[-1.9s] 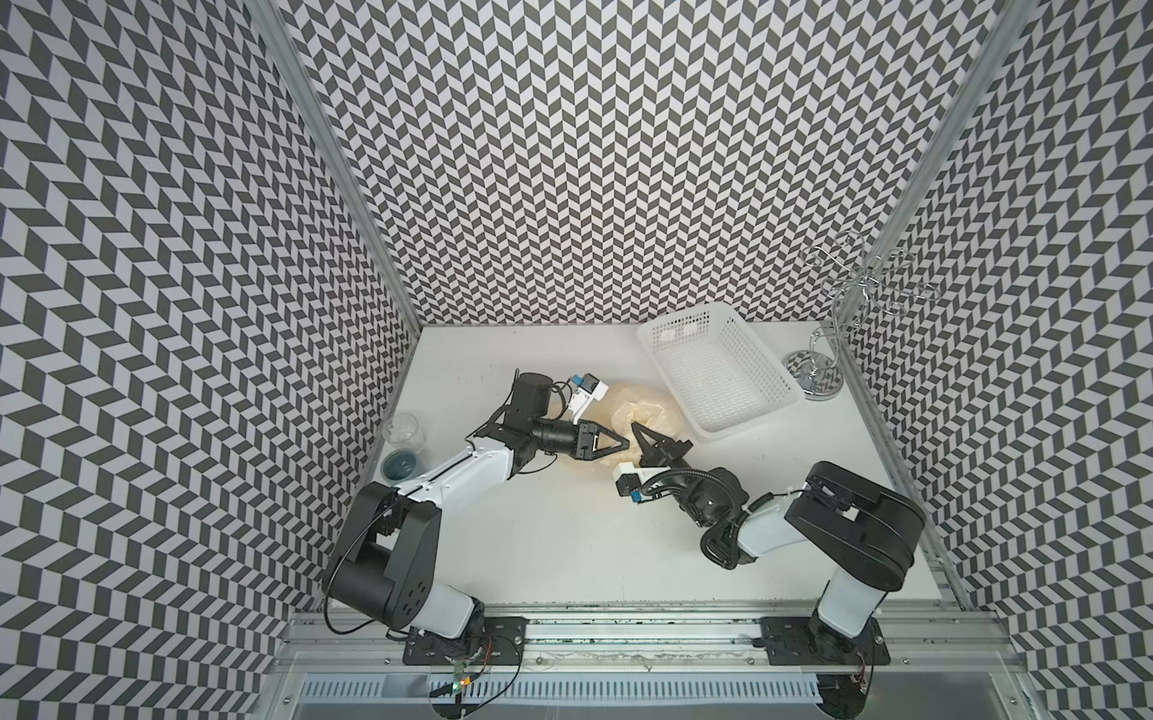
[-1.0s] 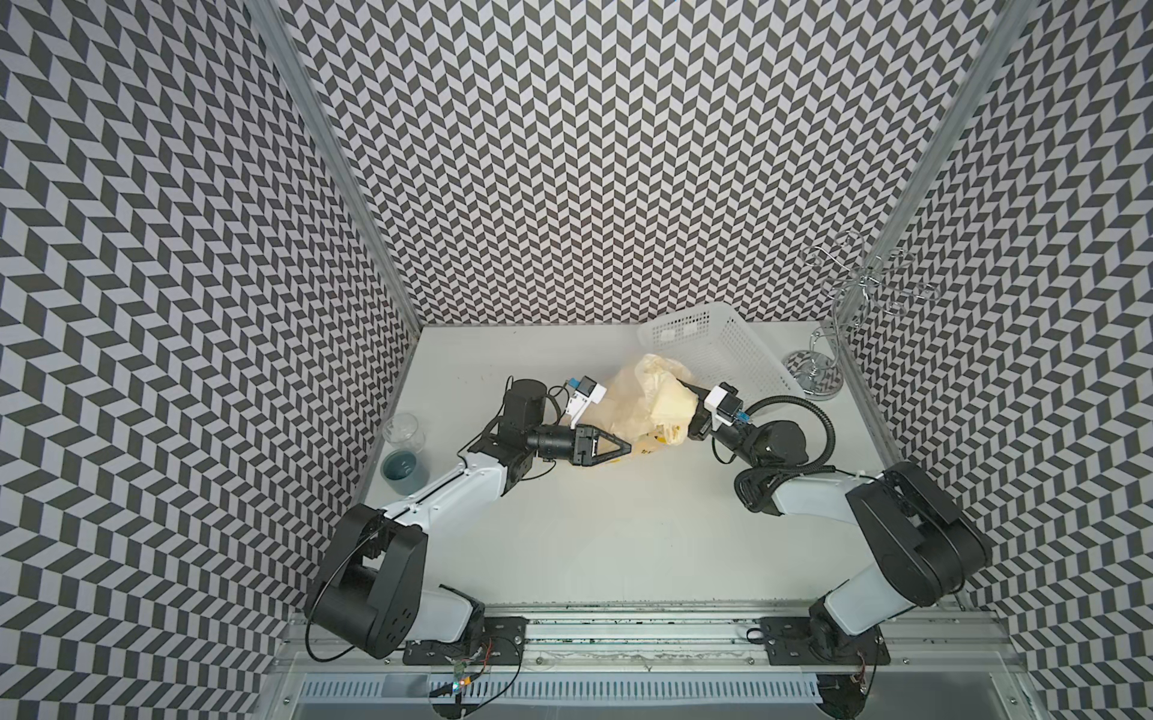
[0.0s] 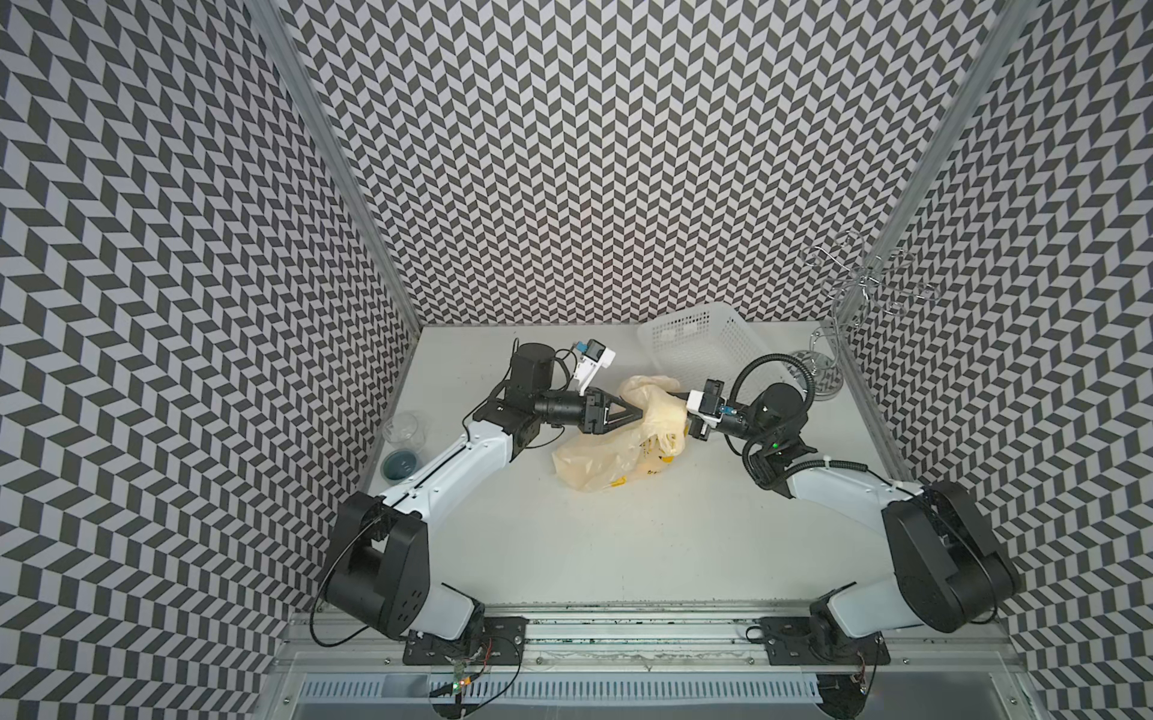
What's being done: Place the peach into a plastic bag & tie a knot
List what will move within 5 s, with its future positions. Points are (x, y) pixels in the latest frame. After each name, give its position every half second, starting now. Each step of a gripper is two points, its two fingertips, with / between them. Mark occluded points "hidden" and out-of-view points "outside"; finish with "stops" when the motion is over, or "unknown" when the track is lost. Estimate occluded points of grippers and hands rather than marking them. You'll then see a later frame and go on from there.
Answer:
beige plastic bag: (625, 439) (625, 446) (625, 446) (618, 449) (613, 453) (614, 452) (614, 450) (613, 444) (612, 453) (611, 466) (614, 479)
robot's left gripper: (634, 409)/(641, 414) (630, 408)/(636, 408) (628, 414)/(628, 414) (627, 469)/(627, 469) (598, 426)/(605, 423) (613, 436)/(613, 436) (621, 462)/(621, 462) (618, 445)/(618, 444) (638, 451)/(638, 451) (613, 441)/(615, 439) (596, 382)/(600, 384)
robot's right gripper: (654, 397)/(655, 395) (649, 402)/(650, 400) (649, 402)/(650, 400) (640, 405)/(641, 403) (638, 430)/(639, 429) (636, 432)/(637, 431) (629, 435)/(630, 434) (624, 422)/(625, 421) (620, 402)/(620, 400) (625, 418)/(626, 416) (636, 423)/(636, 420)

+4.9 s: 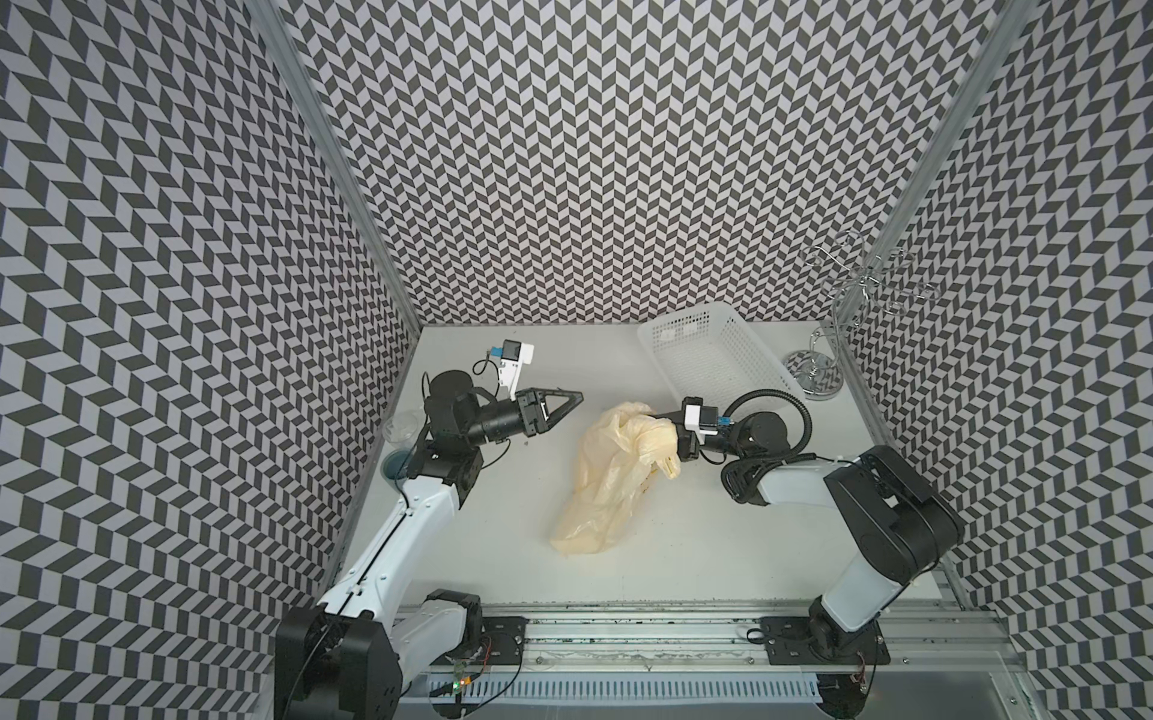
beige plastic bag: (612, 477) (620, 487) (629, 496) (628, 498) (624, 499) (623, 499) (623, 500) (623, 500) (616, 485) (611, 472) (611, 474)
robot's left gripper: (579, 397)/(583, 398) (637, 429)/(640, 432) (634, 452)/(638, 456) (630, 447)/(634, 451) (608, 443)/(610, 445) (621, 436)/(624, 438) (624, 437)/(627, 438) (628, 437)/(628, 437) (607, 422)/(607, 422) stops
robot's right gripper: (635, 422)/(635, 420) (634, 427)/(634, 425) (632, 421)/(632, 419) (624, 428)/(624, 426) (626, 430)/(626, 427) (626, 430)/(626, 428) (626, 431)/(625, 429) (626, 431)/(626, 429) (643, 412)/(651, 388) (663, 398)/(674, 391) (656, 443)/(661, 441)

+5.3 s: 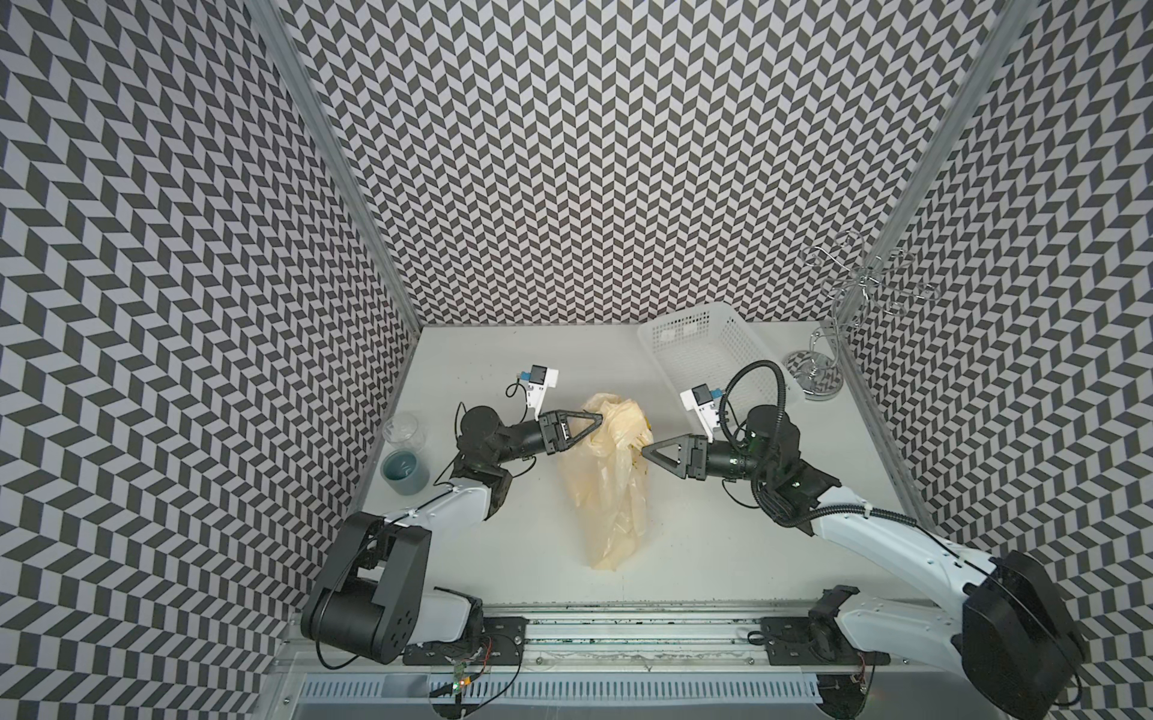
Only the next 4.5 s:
beige plastic bag: (611, 475) (609, 477) (598, 468) (616, 462) (637, 457) (650, 454) stops
robot's left gripper: (603, 418)/(603, 418) (602, 420)/(602, 420) (577, 413)/(577, 413) (558, 403)/(558, 403) (549, 430)/(549, 429) (525, 423)/(526, 423) (496, 376)/(514, 374) (451, 429)/(476, 420) (465, 413)/(509, 411) (469, 412)/(513, 412)
robot's right gripper: (642, 452)/(647, 451) (637, 444)/(641, 443) (668, 427)/(669, 427) (675, 435)/(676, 435) (699, 429)/(700, 429) (719, 430)/(729, 436) (763, 375)/(801, 387) (777, 414)/(822, 424) (768, 415)/(813, 420) (767, 406)/(812, 412)

